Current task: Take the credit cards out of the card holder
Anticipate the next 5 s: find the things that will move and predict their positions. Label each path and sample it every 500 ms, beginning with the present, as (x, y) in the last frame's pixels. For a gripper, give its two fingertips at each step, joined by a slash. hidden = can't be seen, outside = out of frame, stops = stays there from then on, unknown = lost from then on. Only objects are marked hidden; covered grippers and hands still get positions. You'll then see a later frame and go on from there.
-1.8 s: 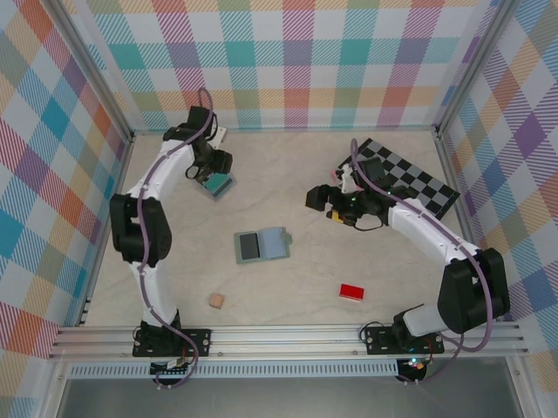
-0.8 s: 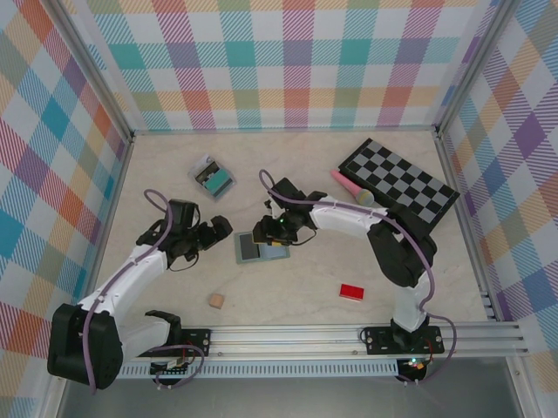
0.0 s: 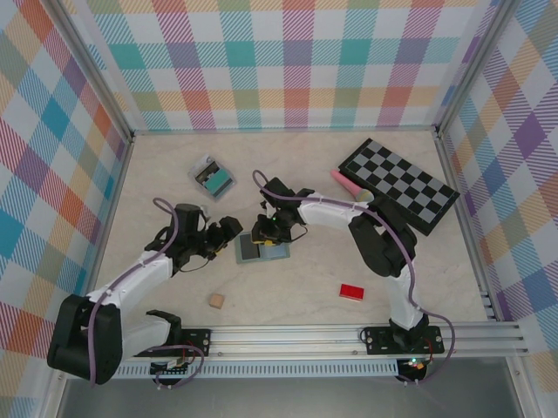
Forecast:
robot's left gripper: (212, 238)/(229, 224) (229, 235)/(235, 230) (229, 240)/(232, 238) stops
robot's right gripper: (255, 239)/(262, 240) (256, 241)/(261, 241) (256, 241)/(260, 242) (255, 243)/(258, 244) (256, 244)/(258, 244) (257, 244)/(258, 244) (259, 244)/(259, 244) (259, 244)/(260, 245) (260, 245)/(261, 245) (263, 245)/(263, 245) (265, 247)/(266, 247)

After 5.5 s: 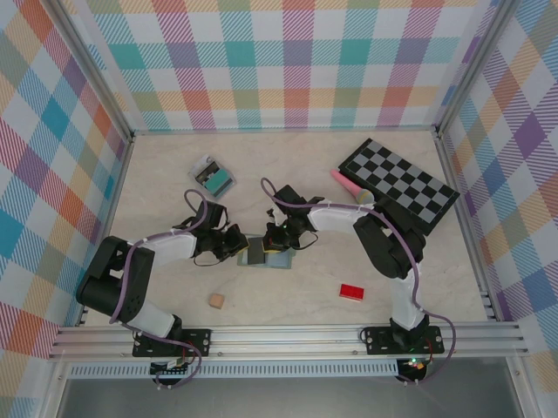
black credit card: (256, 251) (255, 250) (256, 250) (259, 251) (261, 252) (261, 251) (265, 245) (271, 238) (271, 220) (270, 210) (270, 209)
robot's left gripper: (234, 241)/(235, 241) (234, 241)/(234, 241) (233, 241)/(233, 241) (233, 241)/(233, 241) (234, 235)/(234, 235) (239, 242)/(239, 242) (239, 241)/(239, 241) (231, 244)/(236, 242) (228, 221)/(246, 211) (250, 206)/(258, 197) (255, 201)/(255, 200)
robot's right gripper: (265, 248)/(265, 248) (263, 248)/(265, 249) (264, 248)/(264, 248) (271, 250)/(271, 250) (270, 250)/(270, 250) (268, 249)/(270, 250) (265, 248)/(266, 248) (277, 241)/(277, 241) (281, 217)/(281, 217) (274, 207)/(274, 208) (276, 207)/(276, 207)

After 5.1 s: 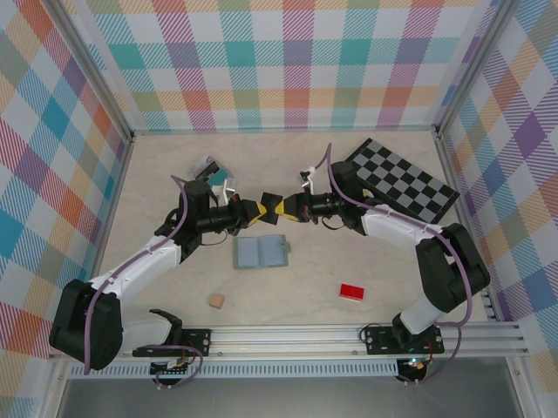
black credit card: (270, 208) (248, 201) (213, 179) (209, 174) (207, 171) stops
robot's left gripper: (255, 201)/(255, 201) (229, 197)/(229, 197) (193, 179)/(193, 179) (191, 171)/(191, 171) (192, 164)/(192, 164) (192, 167)/(192, 167) (188, 171)/(192, 173) (183, 156)/(191, 159) (172, 175)/(184, 172) (169, 213)/(192, 199) (215, 239)/(224, 233)
robot's right gripper: (276, 208)/(277, 209) (287, 194)/(305, 201) (309, 191)/(329, 198) (311, 197)/(331, 204) (308, 196)/(327, 205) (308, 197)/(326, 206) (306, 197)/(324, 206) (304, 196)/(322, 205) (263, 228)/(288, 226) (249, 250)/(275, 244) (255, 250)/(276, 246)

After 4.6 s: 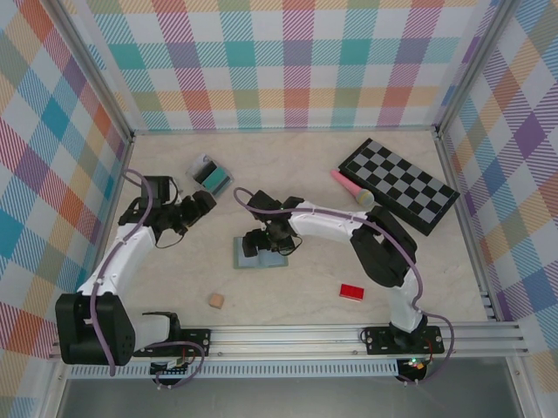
robot's left gripper: (179, 218)/(199, 204) (218, 240)/(225, 236) (225, 250)/(231, 247) (233, 246)/(233, 246) (239, 245)/(239, 244) (202, 214)/(223, 209) (133, 205)/(169, 193) (136, 227)/(169, 217) (147, 219)/(178, 211) (160, 213)/(191, 208) (162, 208)/(192, 203)
robot's right gripper: (250, 250)/(275, 245) (256, 249)/(276, 246) (257, 249)/(276, 246) (261, 249)/(274, 248) (261, 249)/(273, 248) (262, 215)/(288, 213) (346, 180)/(380, 187) (393, 208)/(424, 221) (386, 206)/(417, 212) (367, 202)/(397, 200) (369, 199)/(399, 198)

